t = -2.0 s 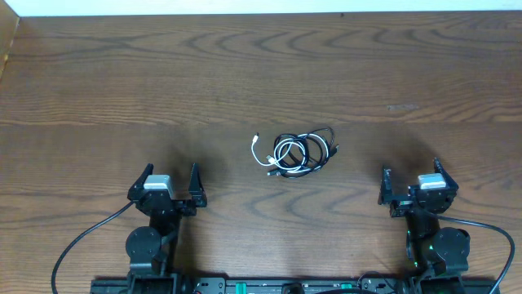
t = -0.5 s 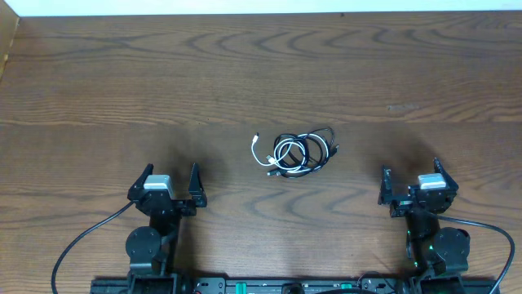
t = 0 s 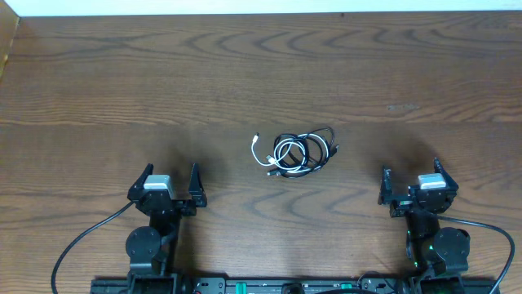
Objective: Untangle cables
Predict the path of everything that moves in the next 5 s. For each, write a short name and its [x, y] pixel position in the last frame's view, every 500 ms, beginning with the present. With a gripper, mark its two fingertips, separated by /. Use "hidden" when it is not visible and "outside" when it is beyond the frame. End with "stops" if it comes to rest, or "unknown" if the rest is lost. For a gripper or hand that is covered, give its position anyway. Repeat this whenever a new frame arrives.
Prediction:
white cable: [290, 153] [290, 153] [290, 153] [290, 153] [290, 153] [290, 153] [290, 153] [290, 153] [291, 154] [294, 158] [297, 163]
long black cable: [308, 153] [308, 153] [308, 153] [308, 153] [308, 153] [308, 153] [308, 153] [308, 153] [308, 154] [309, 159] [310, 164]
robot's left gripper: [153, 166]/[195, 166] [153, 166]/[195, 166] [159, 174]/[198, 171] [160, 166]/[199, 161] [161, 172]/[201, 165] [160, 168]/[201, 162] [178, 147]/[219, 145] [243, 129]/[280, 137] [258, 135]/[288, 142] [273, 146]/[293, 152] [283, 156]/[284, 156]
robot's right gripper: [385, 166]/[431, 162] [385, 166]/[431, 162] [385, 166]/[431, 162] [385, 166]/[431, 162] [383, 169]/[429, 165] [381, 171]/[425, 166] [371, 164]/[413, 158] [356, 157]/[393, 149] stops

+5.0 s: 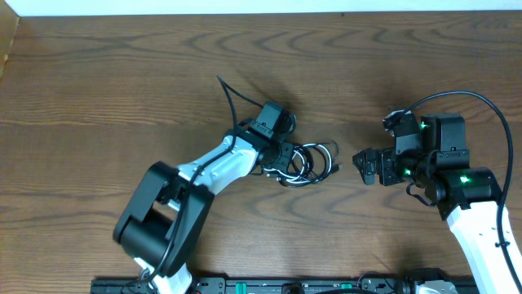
white cable: [297, 163] [305, 157] [303, 166] [300, 169] [300, 172] [301, 161] [298, 166] [295, 169] [295, 170] [295, 170] [316, 161]
long black cable: [310, 164] [316, 158] [314, 162] [311, 163] [312, 166] [314, 162] [309, 168] [306, 170] [306, 173] [307, 176] [329, 167]
short black cable: [300, 165] [306, 159] [306, 165] [304, 166] [304, 170] [306, 163] [302, 169] [299, 171] [299, 173] [300, 175] [316, 166]
robot's left gripper: [283, 156]/[284, 156] [293, 151]/[295, 152] [298, 161]/[300, 161] [300, 163]/[301, 164] [276, 169]/[278, 170] [266, 157]/[294, 166] [272, 149]/[300, 158] [265, 145]/[293, 153] [272, 147]/[294, 154] [276, 149]/[277, 149] [266, 150]/[267, 150]
robot's right gripper: [355, 159]/[392, 151] [344, 161]/[370, 154] [325, 166]/[348, 160] [311, 161]/[322, 159] [314, 170]/[314, 170] [313, 157]/[313, 157] [306, 163]/[306, 163] [304, 166]/[304, 166] [303, 166]/[303, 166] [311, 173]/[311, 173] [357, 170]/[357, 170]

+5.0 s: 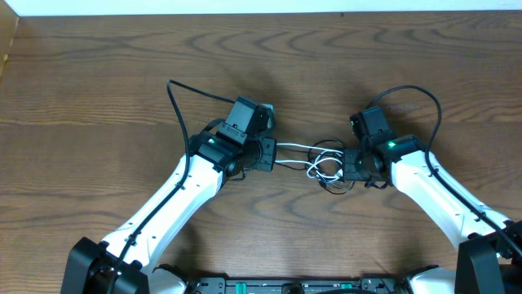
white cable: [316, 161] [338, 155] [286, 160] [288, 163] [290, 167] [296, 167] [290, 158] [294, 158] [298, 158] [296, 157] [274, 149]
long black cable: [329, 167] [341, 157] [299, 167] [298, 168] [295, 170] [299, 166] [300, 149] [298, 152] [296, 154] [309, 151] [326, 158]
short black cable: [316, 166] [331, 150] [290, 163] [290, 165] [290, 169] [294, 167] [286, 159] [284, 162] [283, 164] [290, 159] [278, 151]
robot's left gripper: [266, 150]/[267, 150] [221, 123]/[223, 123] [259, 147]/[272, 148] [286, 159]/[303, 163] [272, 161]/[292, 165] [259, 170]/[280, 173] [256, 170]/[276, 175] [276, 177]/[288, 182] [276, 177]/[289, 183] [272, 182]/[273, 183] [246, 161]/[247, 161]
robot's right gripper: [357, 170]/[357, 170] [365, 161]/[365, 161] [310, 159]/[310, 159] [307, 162]/[307, 162] [307, 164]/[307, 164] [373, 184]/[373, 184] [361, 158]/[376, 160] [319, 158]/[340, 148] [319, 149]/[336, 140] [355, 153]/[355, 153] [383, 166]/[383, 166]

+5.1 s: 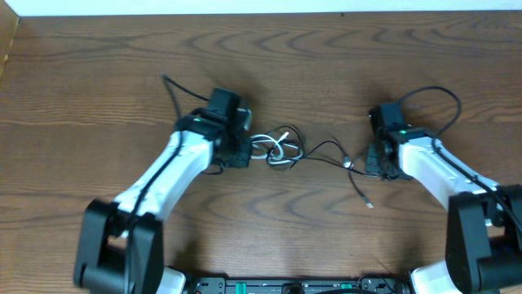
white cable: [271, 148] [269, 141] [263, 144] [272, 163] [272, 164] [272, 164] [275, 167] [280, 173] [285, 170] [294, 158] [291, 158]
long black cable: [328, 159] [339, 146] [340, 153] [336, 158] [330, 158] [328, 158] [330, 160] [333, 164] [338, 158] [345, 156] [331, 152]
short black cable: [277, 150] [278, 147] [266, 156] [271, 167] [270, 167] [270, 167] [274, 168] [281, 171] [270, 165] [259, 144] [283, 151]
robot's left gripper: [242, 157]/[243, 157] [243, 153]/[244, 153] [226, 139]/[235, 139] [229, 135]/[257, 139] [276, 144]/[299, 153] [287, 144]/[307, 152] [286, 147]/[304, 153] [303, 157]/[304, 158] [270, 136]/[271, 136] [216, 120]/[218, 120] [258, 129]/[259, 129]
robot's right gripper: [388, 168]/[388, 168] [411, 151]/[411, 151] [421, 159]/[421, 159] [391, 159]/[391, 159] [369, 158]/[369, 158] [368, 158]/[368, 158] [368, 158]/[368, 158] [370, 159]/[370, 159] [417, 169]/[417, 169] [459, 181]/[459, 181] [397, 139]/[409, 143]

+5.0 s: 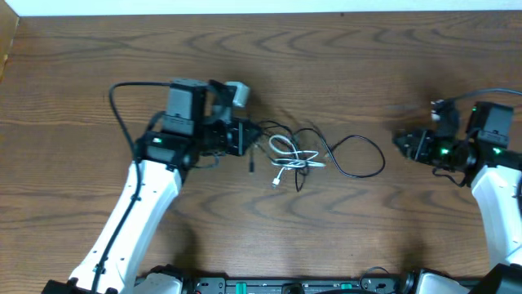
white cable: [291, 158] [307, 166] [307, 166] [313, 167] [333, 169] [326, 164] [325, 159] [323, 152] [320, 153] [316, 154] [315, 154]
long black cable: [330, 152] [331, 151] [331, 151] [333, 151] [345, 149] [336, 138] [336, 133] [341, 132] [338, 128] [336, 123] [335, 121]
short black cable: [285, 152] [304, 158] [304, 158] [308, 159] [317, 162] [307, 150] [314, 144] [320, 139] stops
robot's left gripper: [262, 130]/[263, 130] [304, 142]/[305, 143] [304, 143]/[305, 143] [296, 144]/[299, 146] [259, 141]/[261, 142] [268, 146]/[272, 147] [286, 150]/[296, 155] [313, 161]/[324, 170] [317, 147]/[329, 155] [312, 142]/[322, 148] [313, 138]/[320, 142]
robot's right gripper: [392, 138]/[406, 142] [342, 151]/[355, 147] [317, 164]/[323, 159] [315, 163]/[315, 163] [355, 159]/[355, 159] [326, 141]/[326, 141] [327, 119]/[327, 119] [314, 99]/[314, 99] [311, 97]/[311, 97] [309, 94]/[309, 94] [309, 87]/[309, 87]

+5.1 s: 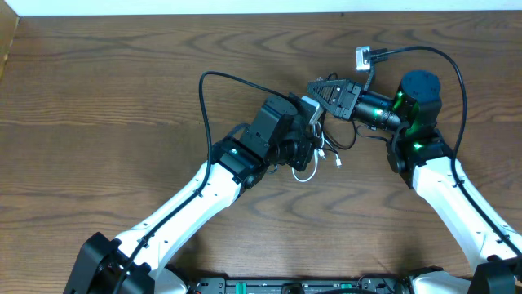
white cable: [315, 154] [314, 152] [307, 149] [279, 139] [307, 163] [330, 187] [330, 189] [329, 190] [332, 191] [297, 164] [237, 120]
long black cable: [334, 120] [333, 115] [332, 115] [333, 128] [368, 161] [377, 170] [369, 168] [368, 169] [368, 170] [360, 166] [347, 158]
short black cable: [316, 136] [316, 135] [311, 133] [300, 133] [328, 162] [337, 177] [335, 180] [334, 180] [335, 181] [299, 160] [240, 123]
robot's left gripper: [313, 138]/[319, 142] [314, 141]/[315, 142] [304, 141]/[305, 142] [259, 127]/[260, 128] [178, 106]/[180, 106] [167, 106]/[169, 106] [250, 140]/[266, 141] [288, 174]/[304, 178] [300, 178]/[316, 185] [302, 176]/[303, 176] [202, 99]/[203, 99]
robot's right gripper: [309, 87]/[309, 87] [310, 79]/[310, 79] [317, 78]/[317, 78] [359, 118]/[359, 118] [444, 162]/[444, 162] [436, 143]/[436, 143] [387, 138]/[387, 138] [391, 142]/[391, 142] [391, 143]/[391, 143] [393, 144]/[393, 144] [420, 160]/[420, 160]

